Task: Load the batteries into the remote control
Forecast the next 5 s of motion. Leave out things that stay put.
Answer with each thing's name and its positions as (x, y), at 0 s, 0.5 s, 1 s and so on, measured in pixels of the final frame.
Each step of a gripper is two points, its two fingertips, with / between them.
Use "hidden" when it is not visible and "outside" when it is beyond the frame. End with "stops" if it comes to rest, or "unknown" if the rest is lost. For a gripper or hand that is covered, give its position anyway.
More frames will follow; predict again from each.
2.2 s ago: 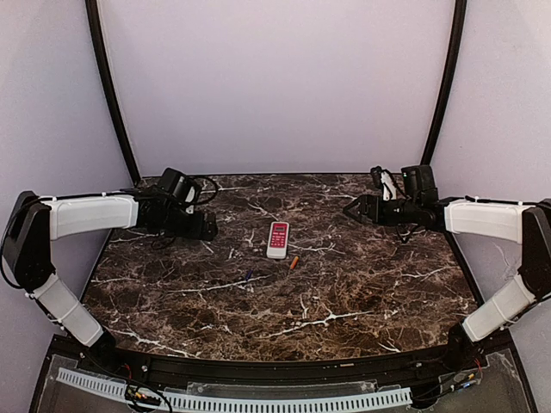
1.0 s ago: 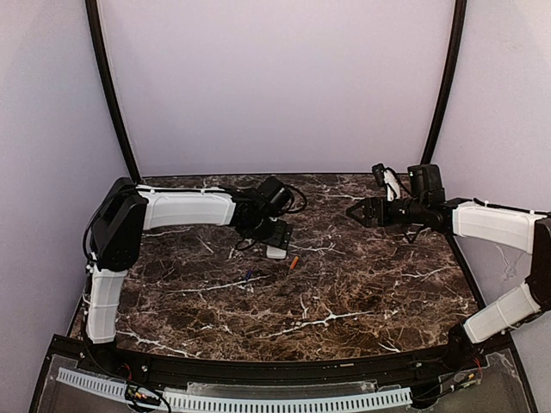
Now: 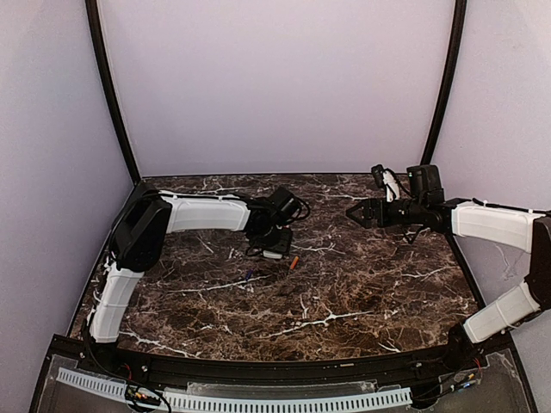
white remote control with red face: (275, 240) (275, 235) (281, 216) (277, 245) (274, 275) (277, 292) (277, 294) (282, 287) (289, 287) (289, 302) (288, 302)
small white battery cover: hidden hidden hidden hidden hidden hidden hidden hidden (259, 293) (262, 311) (261, 313)
left gripper: (269, 248)/(288, 244) (268, 243)/(285, 239) (276, 229)/(285, 219) (272, 255)/(273, 246) (267, 282)/(263, 275) (266, 300)/(263, 292) (266, 302)/(263, 295) (255, 277)/(253, 260) (251, 265)/(251, 239) (270, 297)/(272, 276) (278, 305)/(280, 293)
right gripper: (346, 213)/(348, 210) (346, 214)/(350, 208) (353, 210)/(368, 196) (339, 249)/(346, 219) (325, 284)/(324, 244) (312, 299)/(306, 265) (309, 295)/(307, 277) (311, 289)/(315, 276) (315, 292)/(320, 278) (315, 304)/(319, 291) (313, 304)/(318, 291)

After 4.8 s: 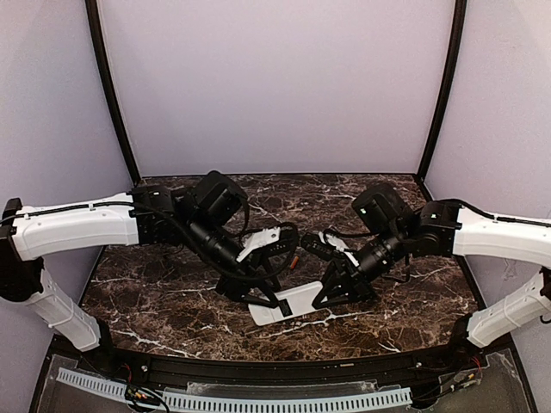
white remote control with red face: (288, 303) (290, 301) (296, 265) (304, 236) (308, 230) (310, 229) (320, 221) (323, 220) (324, 219) stops
small white battery cover: (260, 313) (263, 311) (272, 283) (285, 261) (292, 256) (293, 254) (303, 244) (307, 242) (309, 241) stops
left gripper: (277, 305)/(280, 291) (281, 303)/(280, 297) (286, 270)/(284, 264) (293, 243)/(293, 238) (299, 236)/(298, 232) (298, 236)/(297, 232) (299, 241)/(298, 237) (306, 244)/(305, 241) (309, 246)/(308, 242) stops
right gripper: (313, 305)/(318, 292) (314, 304)/(319, 291) (327, 262)/(330, 241) (315, 232)/(322, 215) (306, 220)/(313, 216) (307, 218)/(314, 214) (318, 212)/(324, 209) (321, 210)/(327, 208) (323, 210)/(329, 207) stops

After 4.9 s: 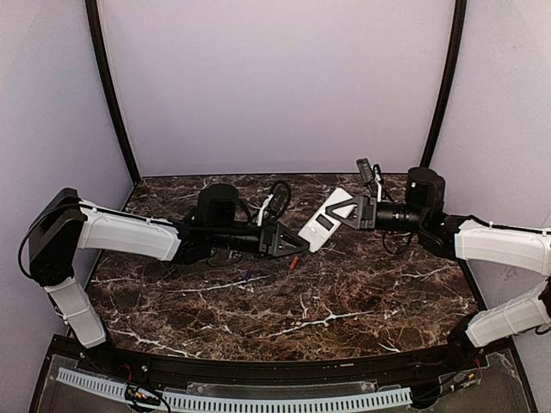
white remote control with red face: (327, 219) (327, 222) (330, 223) (338, 221) (346, 225) (345, 228) (344, 231) (344, 234) (345, 237) stops
small white battery cover: (312, 241) (311, 244) (310, 246) (303, 242) (255, 229) (225, 251) (218, 264) (213, 268) (208, 270) stops
left gripper: (309, 248)/(307, 244) (310, 247)/(308, 243) (311, 246)/(309, 242) (303, 242)/(302, 239) (257, 229)/(255, 226) (228, 250)/(226, 248) (221, 263)/(218, 261) (211, 268)/(213, 262) (202, 268)/(209, 259) (231, 257)/(236, 253) (242, 277)/(249, 270)
right gripper: (325, 210)/(331, 207) (325, 212)/(331, 209) (329, 211)/(335, 209) (338, 210)/(343, 208) (345, 216)/(350, 213) (344, 219)/(349, 216) (342, 222)/(348, 219) (342, 225)/(348, 222) (342, 227)/(348, 224) (344, 228)/(350, 226) (344, 231)/(350, 228)

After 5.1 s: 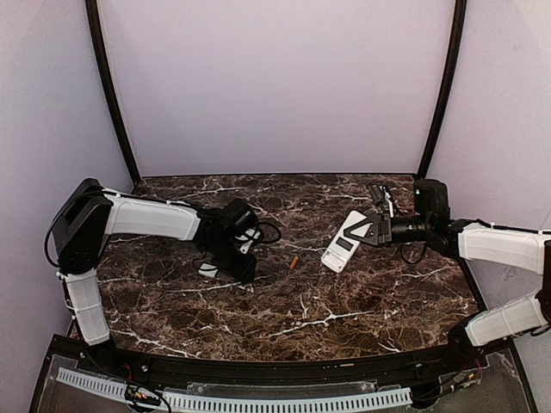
white remote control with red face: (346, 241) (346, 243) (344, 248) (337, 258) (319, 275) (305, 285) (299, 286) hidden hidden hidden hidden
left gripper: (245, 282)/(252, 275) (243, 278)/(248, 274) (239, 277)/(243, 274) (254, 261)/(257, 258) (274, 285)/(276, 282) (284, 303)/(287, 300) (284, 305)/(287, 302) (284, 306)/(286, 304) stops
right gripper: (343, 232)/(350, 229) (343, 233)/(349, 230) (341, 238)/(347, 235) (334, 248)/(340, 245) (314, 264)/(321, 260) (300, 273)/(307, 270) (295, 274)/(302, 271) (293, 274)/(300, 271) stops

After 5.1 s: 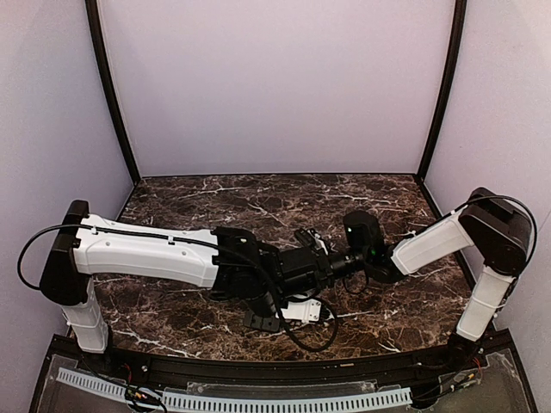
white remote control with red face: hidden hidden hidden (292, 285) (298, 267) (300, 266) (302, 267) stops
purple battery: hidden hidden hidden (278, 306) (280, 288) (283, 285) (284, 286) (286, 286) stops
left gripper: (282, 310)/(285, 307) (282, 310)/(285, 307) (275, 299)/(279, 295) (266, 275)/(268, 271) (272, 266)/(274, 263) (277, 275)/(279, 272) (279, 279)/(280, 275) (280, 281)/(281, 278) stops
right gripper: (290, 276)/(297, 273) (290, 275)/(297, 271) (290, 275)/(297, 272) (290, 274)/(296, 271) (296, 257)/(302, 254) (299, 256)/(305, 253) (300, 256)/(306, 254) stops

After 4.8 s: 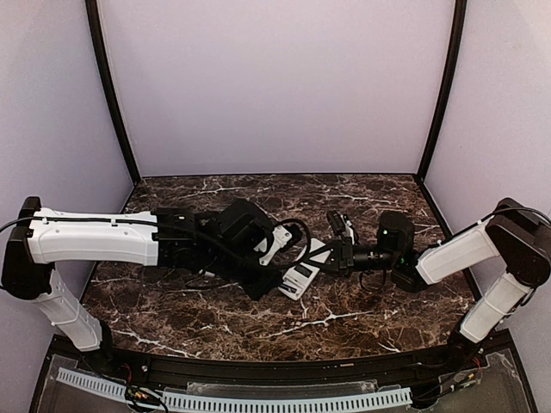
white remote control with red face: (305, 269) (306, 270) (306, 270) (305, 272) (303, 277) (299, 284) stops
purple battery: (288, 288) (288, 289) (288, 289) (289, 292) (289, 299) (287, 307) (287, 309) hidden hidden hidden hidden
left gripper: (282, 283)/(283, 280) (283, 284)/(284, 281) (283, 284)/(284, 281) (280, 280)/(281, 276) (277, 303)/(280, 300) (281, 307)/(284, 304) (282, 308)/(285, 305) (283, 308)/(286, 305) (282, 307)/(284, 305) (280, 308)/(283, 305) (277, 308)/(279, 305)
right gripper: (303, 259)/(309, 256) (304, 260)/(310, 257) (304, 260)/(310, 257) (303, 262)/(309, 259) (300, 267)/(307, 263) (296, 273)/(303, 269) stops

